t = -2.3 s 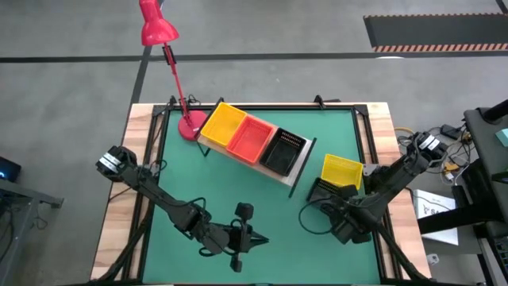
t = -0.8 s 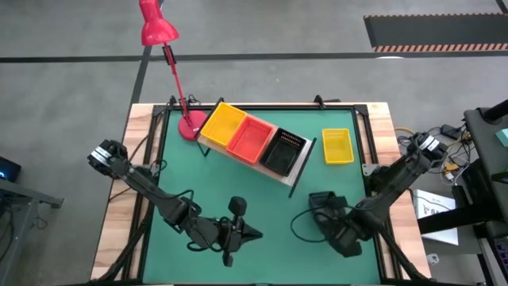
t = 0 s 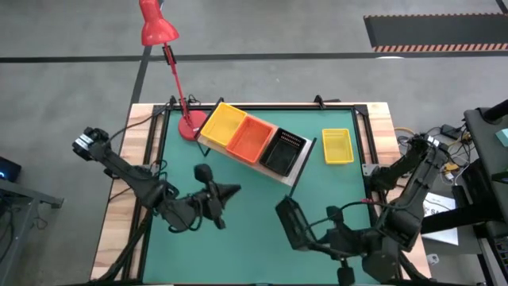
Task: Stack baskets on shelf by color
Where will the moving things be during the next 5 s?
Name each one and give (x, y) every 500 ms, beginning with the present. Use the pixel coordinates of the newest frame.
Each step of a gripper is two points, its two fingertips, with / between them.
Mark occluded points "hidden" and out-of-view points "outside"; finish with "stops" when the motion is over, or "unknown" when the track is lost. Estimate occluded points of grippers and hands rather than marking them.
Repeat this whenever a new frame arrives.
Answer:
black plastic basket: (294, 223) (283, 163) (283, 140) (286, 140) (286, 143) (284, 145) (283, 145) (283, 146) (283, 150) stops
robot's left gripper: (240, 187)/(240, 187) (223, 175)/(223, 176) stops
robot's right gripper: (310, 250)/(310, 249) (287, 192)/(287, 191) (285, 161)/(285, 160) (288, 163)/(288, 163) (279, 163)/(279, 162) (279, 162)/(279, 162) (281, 164)/(281, 164) (281, 164)/(281, 163) (277, 167)/(280, 161) (277, 159)/(278, 157) (275, 161)/(275, 161)

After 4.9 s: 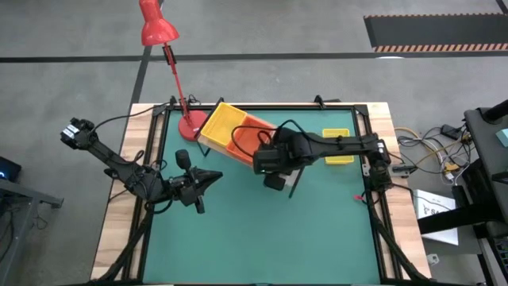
robot's right gripper: (275, 159)/(275, 159) (272, 164)/(272, 164) (267, 164)/(267, 164) (268, 163)/(268, 163) (280, 172)/(280, 172) (308, 165)/(308, 165) (329, 162)/(329, 162) (329, 171)/(330, 170) (331, 172)/(333, 165) (330, 169)/(335, 162) (330, 167)/(336, 160)

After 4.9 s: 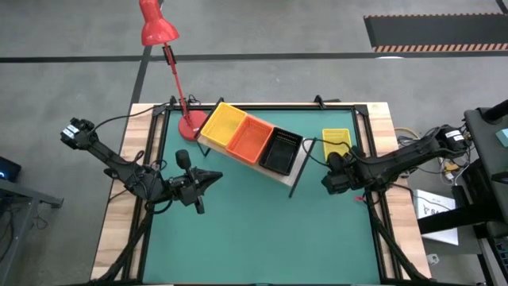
yellow plastic basket: (337, 146) (338, 147) (338, 147) (340, 153) (339, 167) (323, 197) (308, 218) (296, 223) stops
robot's left gripper: (222, 174)/(222, 174) (222, 174)/(222, 174) (222, 174)/(222, 174) (222, 174)/(222, 174) (222, 174)/(222, 174) (222, 174)/(222, 174) (223, 178)/(223, 178) (225, 182)/(225, 182) (240, 207)/(240, 207) (252, 224)/(252, 224) (258, 231)/(258, 231)
robot's right gripper: (330, 166)/(336, 160) (325, 165)/(330, 158) (326, 166)/(331, 159) (327, 169)/(329, 166) (320, 175)/(320, 175) (308, 203)/(308, 203) (290, 228)/(290, 227) (278, 240)/(279, 234) (275, 237)/(274, 233) (273, 218)/(273, 217) (294, 200)/(294, 200)

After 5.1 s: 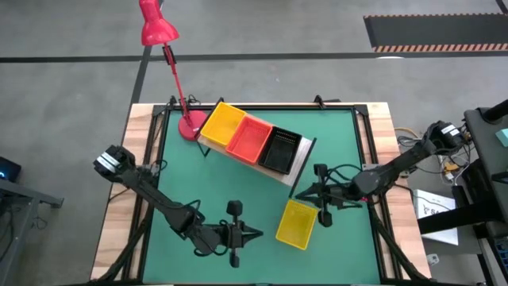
yellow plastic basket: (297, 224) (297, 224) (297, 224) (297, 224) (297, 224) (296, 224) (294, 225) (288, 229) (270, 222) (247, 192) (224, 143)
robot's left gripper: (262, 232)/(262, 232) (283, 238)/(283, 238) (289, 243)/(289, 243) (293, 241)/(291, 249) (296, 240)/(294, 249) (296, 240)/(294, 246) (294, 245)/(294, 245) (286, 250)/(286, 250) (266, 251)/(266, 251) (235, 216)/(235, 216) (218, 163)/(218, 163)
robot's right gripper: (295, 197)/(295, 197) (308, 182)/(308, 182) (317, 175)/(317, 175) (316, 178)/(316, 178) (316, 179)/(316, 179) (316, 179)/(316, 179) (315, 179)/(315, 179) (315, 181)/(315, 181) stops

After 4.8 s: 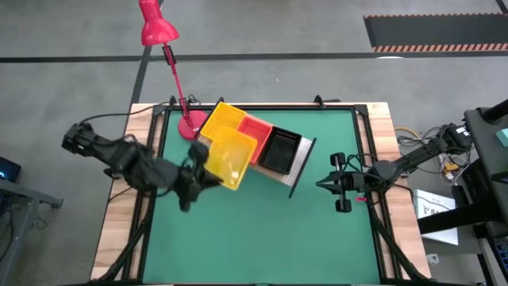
yellow plastic basket: (230, 157) (215, 122) (217, 114) (220, 113) (223, 115) (223, 119) (223, 122) stops
robot's left gripper: (224, 183)/(224, 183) (214, 146)/(214, 146) (215, 133)/(215, 133) (216, 128)/(216, 128) (218, 131)/(218, 132) (220, 133)/(220, 133) (220, 129)/(219, 135) (223, 122)/(223, 126) (227, 129)/(227, 129) (220, 136)/(220, 136) (217, 134)/(217, 134)

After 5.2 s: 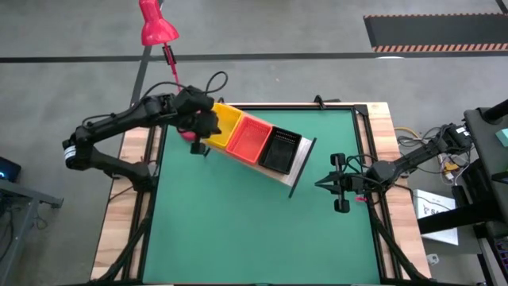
robot's left gripper: (221, 132)/(221, 132) (239, 151)/(239, 151) (254, 151)/(254, 151) (260, 143)/(260, 143) (257, 136)/(257, 136) (260, 141)/(260, 141) (264, 141)/(264, 141) (267, 143)/(267, 143) (261, 152)/(261, 152) (244, 167)/(244, 167) (243, 156)/(243, 156)

